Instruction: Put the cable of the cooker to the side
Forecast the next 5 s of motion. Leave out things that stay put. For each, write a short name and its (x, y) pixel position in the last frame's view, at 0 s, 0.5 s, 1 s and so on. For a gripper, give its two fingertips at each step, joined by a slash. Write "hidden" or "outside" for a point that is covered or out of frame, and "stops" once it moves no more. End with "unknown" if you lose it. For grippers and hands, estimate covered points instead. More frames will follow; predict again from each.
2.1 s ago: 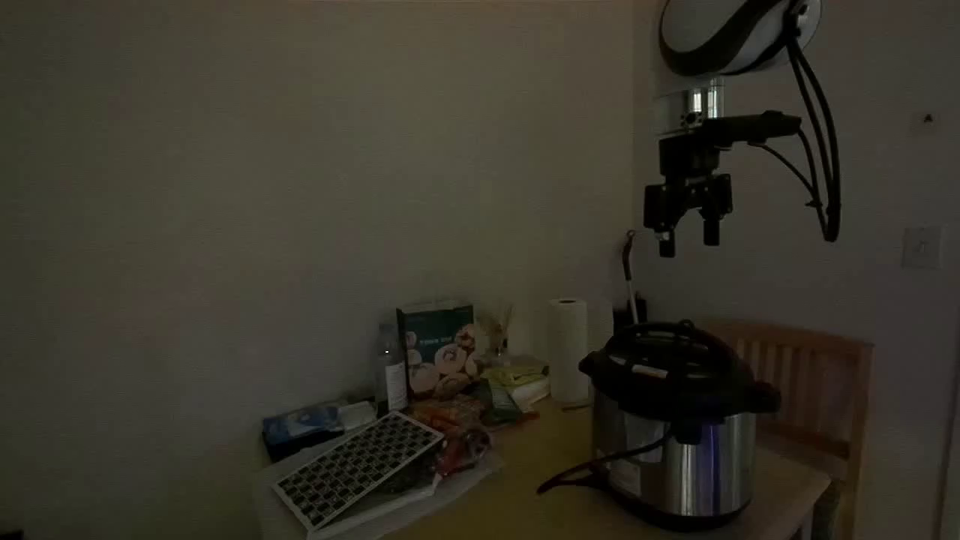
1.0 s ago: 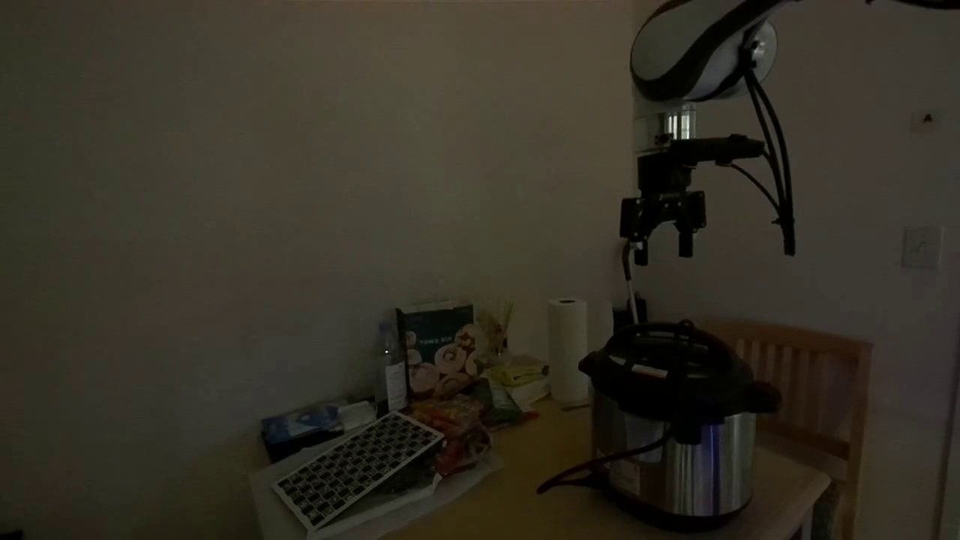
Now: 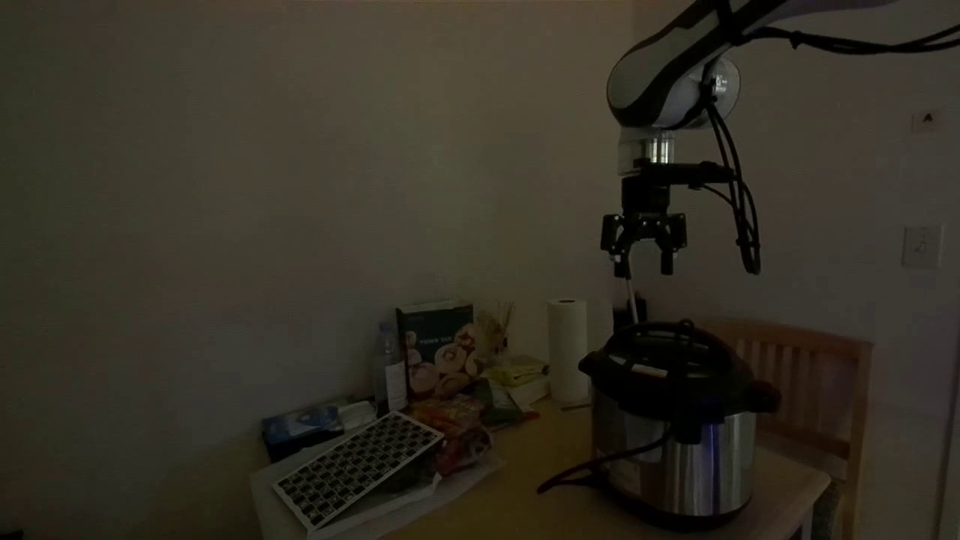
black cooker power cable: (657, 435) (657, 435) (657, 435) (657, 435) (657, 435) (657, 435) (658, 436) (659, 437) (660, 435) (643, 396) (639, 393)
gripper: (665, 275)/(622, 279) (690, 318)/(641, 313) (697, 320)/(647, 316) (727, 317)/(669, 318) (726, 316)/(667, 316) (720, 323)/(663, 324) (701, 330)/(669, 329) (683, 335)/(677, 335) (683, 331)/(677, 330) (675, 277)/(669, 278) (677, 283)/(671, 283)

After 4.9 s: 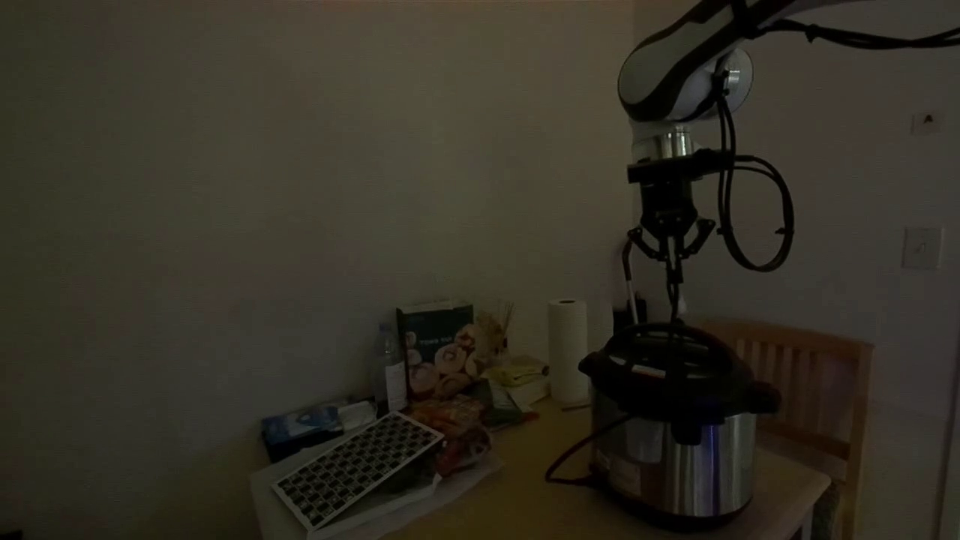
black cooker power cable: (645, 397) (622, 381) (588, 375) (559, 361) (533, 349) (521, 347) (463, 375) (435, 407) (422, 438) (418, 461) (438, 478)
gripper: (678, 283)/(672, 284) (637, 262)/(632, 263) (584, 265)/(579, 267) (572, 262)/(567, 264) (502, 242)/(498, 244) (493, 243)/(489, 245) (413, 276)/(408, 278) (385, 307)/(381, 309) (360, 351)/(356, 353) (349, 396)/(345, 400) (332, 450)/(329, 454)

